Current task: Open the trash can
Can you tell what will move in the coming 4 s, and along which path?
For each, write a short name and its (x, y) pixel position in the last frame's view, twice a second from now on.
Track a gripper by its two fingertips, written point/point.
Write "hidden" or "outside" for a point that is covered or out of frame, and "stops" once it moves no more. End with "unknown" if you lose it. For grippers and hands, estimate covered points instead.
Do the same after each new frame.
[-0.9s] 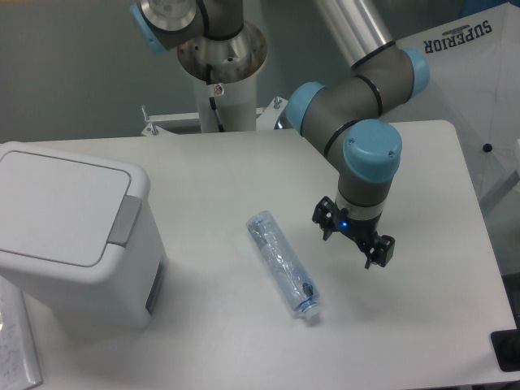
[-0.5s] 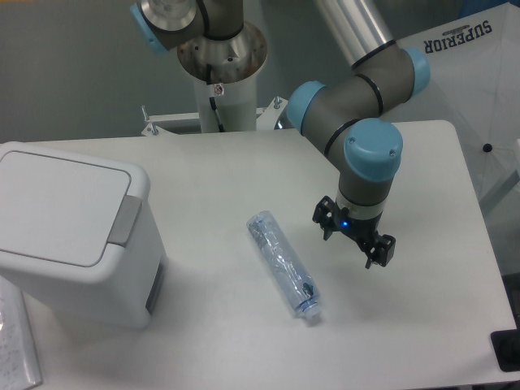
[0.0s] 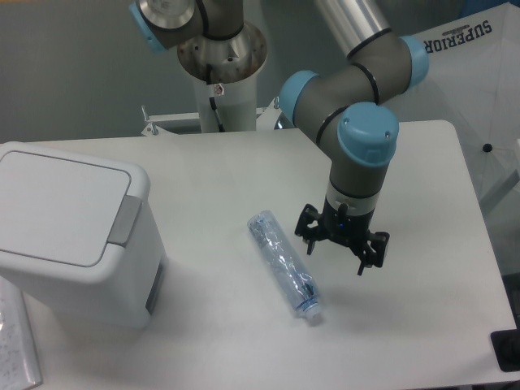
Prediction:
white trash can lid: (58, 208) (58, 208) (58, 208) (58, 208) (58, 208) (58, 208) (22, 175) (5, 169) (5, 169)
gripper: (363, 266)/(319, 245) (314, 298)/(257, 290) (253, 282)/(189, 274) (218, 244)/(155, 232) (187, 244)/(125, 230) (188, 248)/(127, 234) (189, 249)/(128, 235) (204, 248)/(142, 234) (317, 277)/(262, 270)

